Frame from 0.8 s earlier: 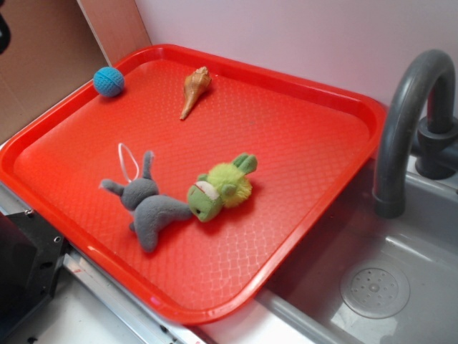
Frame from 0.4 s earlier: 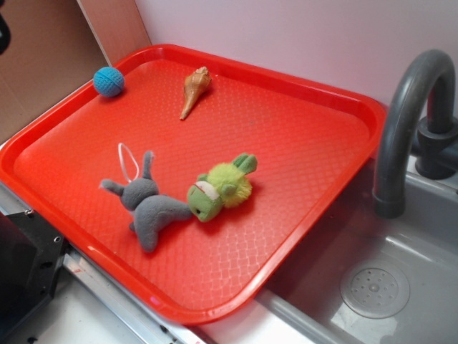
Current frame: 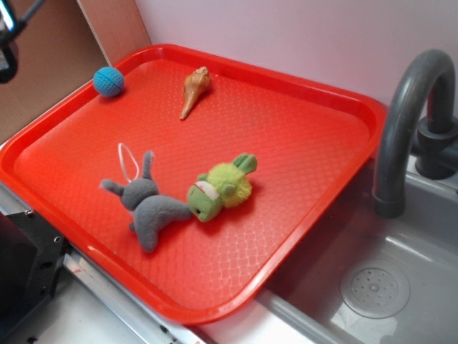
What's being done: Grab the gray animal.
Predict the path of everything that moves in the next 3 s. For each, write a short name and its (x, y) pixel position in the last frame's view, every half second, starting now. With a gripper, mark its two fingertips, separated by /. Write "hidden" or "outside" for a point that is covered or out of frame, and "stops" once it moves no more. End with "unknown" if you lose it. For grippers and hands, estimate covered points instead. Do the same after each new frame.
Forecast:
gray plush bunny: (146, 206) (147, 206) (148, 207) (149, 208) (159, 204) (167, 202) (154, 187)
green fuzzy plush toy: (220, 188) (222, 188) (223, 188) (224, 188) (227, 191) stops
robot's right gripper: (13, 36)/(19, 68) (82, 61)/(47, 102) (149, 118)/(96, 150) (184, 190)/(136, 219) (177, 207)/(134, 237) (167, 218)/(136, 240) (162, 206)/(136, 226)

